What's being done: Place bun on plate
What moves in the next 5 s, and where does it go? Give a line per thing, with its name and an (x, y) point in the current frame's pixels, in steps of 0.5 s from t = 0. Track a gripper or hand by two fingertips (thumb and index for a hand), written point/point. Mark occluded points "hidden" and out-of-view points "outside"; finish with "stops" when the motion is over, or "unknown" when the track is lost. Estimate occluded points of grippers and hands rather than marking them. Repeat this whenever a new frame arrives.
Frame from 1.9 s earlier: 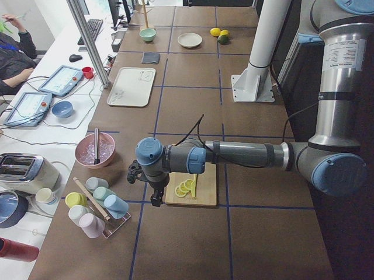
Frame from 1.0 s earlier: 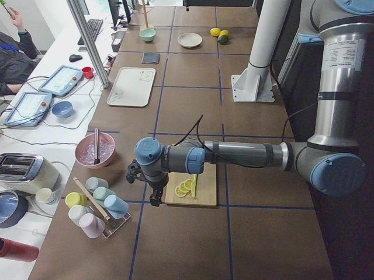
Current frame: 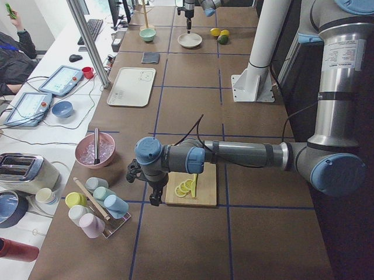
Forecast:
cream round plate: (190, 40) (190, 40) (186, 42) (182, 45) (182, 60) (181, 76) (181, 85) stops
green-handled reacher stick: (9, 9) (14, 20) (14, 17) (14, 13) (19, 17) (24, 22) (28, 25) (30, 26) (30, 27) (29, 26) (27, 26)
hand on the right: (11, 16)/(11, 10) (15, 25)/(11, 22) (16, 24)/(11, 19) (15, 20)/(12, 15) (18, 20)/(17, 15) (21, 19)/(22, 14) (24, 19)/(25, 14) (25, 19)/(26, 15) (25, 20)/(26, 15) (24, 20)/(24, 16) (20, 21)/(19, 16)
robot's left gripper: (160, 202)/(166, 182) (160, 203)/(166, 183) (160, 202)/(166, 182) (160, 203)/(166, 183) (160, 203)/(166, 183) (160, 203)/(167, 183) (160, 203)/(167, 183) (160, 201)/(167, 182) (160, 200)/(167, 180) (160, 198)/(167, 179) (154, 194)/(163, 176)
robot's right gripper: (188, 34)/(187, 30) (191, 37)/(190, 34) (190, 36)/(190, 36) (182, 38)/(182, 38) (177, 54)/(177, 54) (182, 71)/(182, 71) (185, 78)/(185, 78) (177, 73)/(180, 68) (167, 49)/(168, 43) (167, 24)/(166, 19) (181, 5)/(179, 0)

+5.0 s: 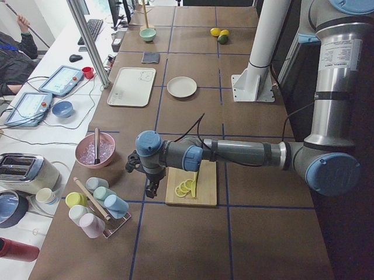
small white bun: hidden hidden hidden (192, 148) (192, 148) (192, 148) (188, 138) (183, 127) (176, 101) (179, 91) (183, 85)
green-handled reacher stick: (27, 26) (25, 27) (23, 29) (21, 33) (19, 33) (13, 20) (11, 23) (10, 27) (9, 30) (7, 32) (5, 33)
hand on the right: (20, 21)/(19, 16) (17, 20)/(15, 16) (14, 20)/(10, 15) (12, 19)/(9, 14) (14, 19)/(12, 14) (11, 21)/(9, 17) (10, 26)/(6, 22) (8, 31)/(4, 27) (7, 31)/(2, 28) (6, 36)/(2, 33) (6, 43)/(2, 41)
hand on the left: (20, 85)/(23, 87) (20, 85)/(23, 87) (20, 85)/(23, 87) (20, 85)/(23, 87) (21, 77)/(25, 78) (21, 59)/(29, 58) (12, 55)/(19, 55) (5, 51)/(9, 53) (9, 54)/(14, 55) stops
robot's left gripper: (154, 195)/(163, 176) (150, 190)/(160, 172) (157, 169)/(164, 154) (177, 156)/(180, 142) (187, 154)/(190, 141) (190, 155)/(192, 144) (190, 149)/(191, 144) (182, 131)/(183, 126) (174, 103)/(175, 99) (180, 86)/(180, 83) (184, 87)/(183, 82)
robot's right gripper: (180, 6)/(178, 1) (192, 3)/outside stops

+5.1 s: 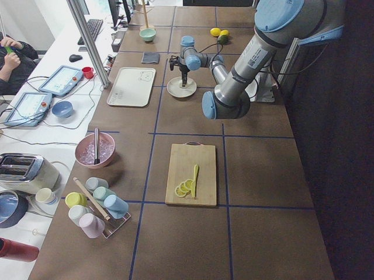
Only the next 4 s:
green-handled reacher stick: (4, 34) (5, 37) (6, 40) (9, 41) (12, 42) (13, 42) (14, 41) (11, 36) (8, 30)
hand on the right: (6, 44)/(2, 42) (5, 36)/(1, 31) (3, 27)/(1, 20) (3, 26)/(0, 20) (7, 22)/(5, 14) (11, 21)/(11, 13) (16, 19)/(16, 11) (11, 23)/(9, 17) (6, 27)/(2, 23)
hand on the left: (10, 54)/(16, 55) (12, 56)/(18, 57) (15, 58)/(21, 59) (19, 62)/(24, 63) (20, 65)/(26, 66) (16, 67)/(22, 67) (11, 68)/(17, 69) (10, 59)/(17, 59) (9, 48)/(16, 47)
robot's left gripper: (184, 87)/(183, 82) (179, 89)/(180, 80) (170, 115)/(176, 104) (161, 162)/(170, 147) (170, 202)/(178, 182) (174, 216)/(179, 195) stops

